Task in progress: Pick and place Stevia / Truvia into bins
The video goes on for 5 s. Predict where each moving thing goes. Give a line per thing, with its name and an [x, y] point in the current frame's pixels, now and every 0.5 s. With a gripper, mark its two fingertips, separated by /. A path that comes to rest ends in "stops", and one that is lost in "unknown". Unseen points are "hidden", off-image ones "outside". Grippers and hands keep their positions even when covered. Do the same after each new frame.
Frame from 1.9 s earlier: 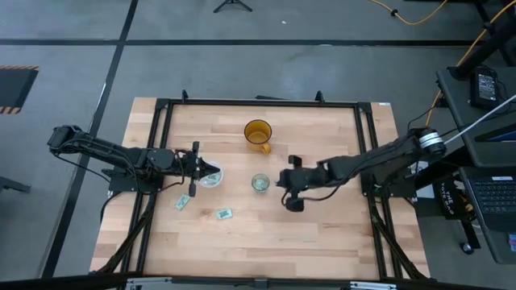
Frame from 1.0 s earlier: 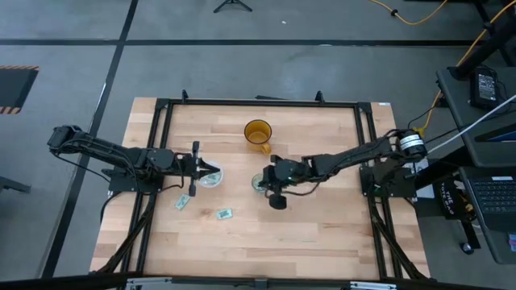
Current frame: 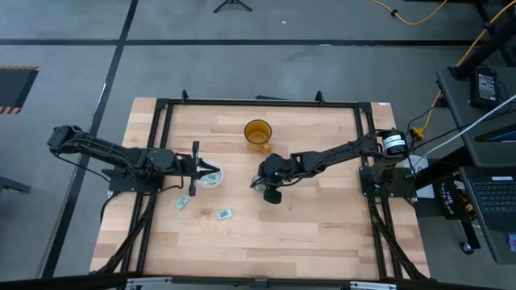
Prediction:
robot's left gripper: [220, 170]/[220, 170] [220, 170]/[220, 170] [220, 171]/[220, 171] [219, 172]/[219, 174] [221, 165]/[221, 173] [227, 181]/[226, 193] [225, 199]/[224, 211] [220, 209]/[220, 220] [219, 211]/[219, 220] [218, 215]/[219, 218] [218, 217]/[218, 217]
robot's right gripper: [260, 184]/[260, 182] [260, 183]/[260, 180] [264, 176]/[264, 176] [274, 174]/[274, 174] stops

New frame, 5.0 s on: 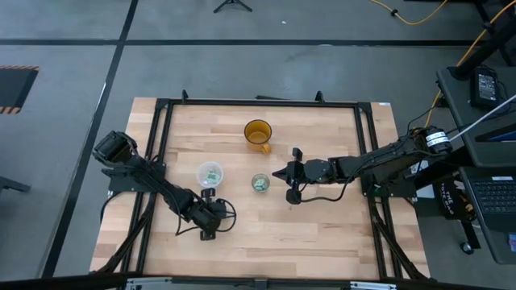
green and white sweetener packet: [224, 213] hidden hidden hidden hidden [216, 177] [214, 177] hidden hidden [213, 176] [213, 176]
robot's left gripper: [218, 217]/[218, 217] [220, 213]/[220, 213] [213, 198]/[213, 198] [210, 184]/[210, 185] [210, 176]/[210, 176] [209, 175]/[209, 175] [205, 177]/[205, 177] [207, 174]/[208, 178] [213, 182]/[214, 186] [197, 194]/[198, 197] [192, 199]/[193, 202]

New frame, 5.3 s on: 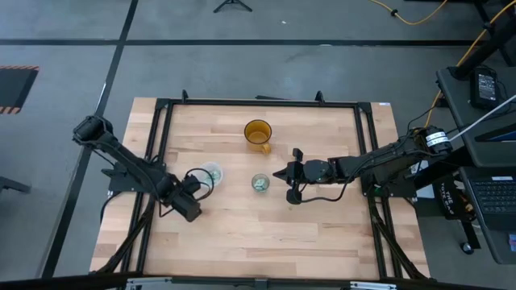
robot's left gripper: [190, 199]/[192, 202] [183, 199]/[186, 202] [185, 195]/[189, 200] [181, 196]/[186, 201] [181, 195]/[185, 201] [182, 196]/[185, 201] [183, 199]/[183, 199] [187, 197]/[187, 197] [198, 186]/[198, 186] [207, 180]/[207, 180] [211, 174]/[211, 175]

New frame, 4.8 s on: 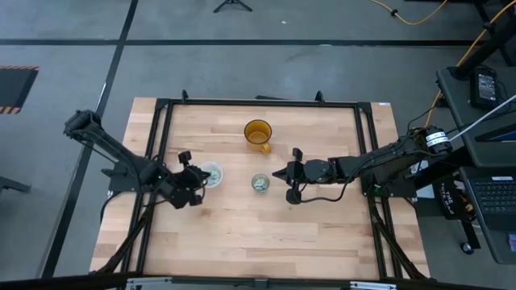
robot's left gripper: [210, 174]/[210, 174] [215, 176]/[215, 176] [215, 176]/[215, 177] [215, 176]/[215, 176] [215, 178]/[215, 178] [215, 182]/[215, 183] [215, 178]/[215, 185] [215, 178]/[215, 184] [210, 167]/[210, 168] [203, 161]/[203, 161] [203, 159]/[203, 159]
robot's right gripper: [272, 175]/[273, 175] [272, 175]/[273, 175] [272, 175]/[273, 175] [272, 175]/[273, 175] [272, 175]/[273, 175] [272, 175]/[273, 175] [272, 175]/[273, 175] [272, 175]/[273, 175] [277, 174]/[277, 174] [276, 169]/[276, 169] [273, 163]/[273, 163]

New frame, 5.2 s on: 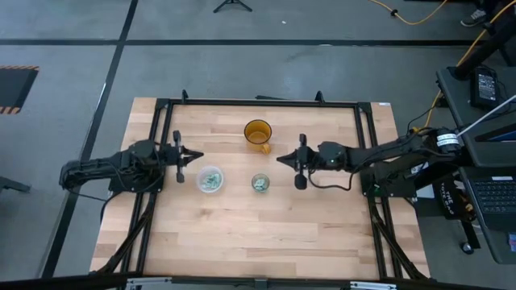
robot's right gripper: [276, 160]/[276, 160] [285, 155]/[285, 155] [285, 156]/[285, 156] [293, 157]/[293, 157] [309, 158]/[309, 158] [315, 160]/[315, 160] [316, 159]/[316, 159] [315, 161]/[315, 161] [315, 161]/[315, 160] [316, 169]/[316, 168] [326, 175]/[326, 174]

